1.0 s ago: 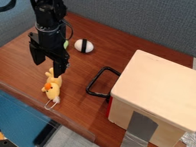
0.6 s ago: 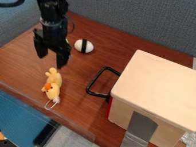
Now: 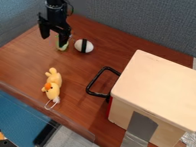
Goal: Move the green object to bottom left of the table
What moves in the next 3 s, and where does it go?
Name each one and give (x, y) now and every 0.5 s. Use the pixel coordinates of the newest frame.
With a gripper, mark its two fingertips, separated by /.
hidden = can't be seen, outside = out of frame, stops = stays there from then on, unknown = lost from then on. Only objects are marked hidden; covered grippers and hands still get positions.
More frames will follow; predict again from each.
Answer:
green plush ball: (62, 44) (62, 44) (62, 44) (55, 43) (30, 45) (8, 63) (5, 66)
black robot gripper: (46, 38)/(62, 46) (52, 42)/(67, 50) (55, 45)/(67, 52) (48, 44)/(59, 49) (24, 48)/(37, 52) (2, 65)/(14, 70) (0, 68)/(11, 72)

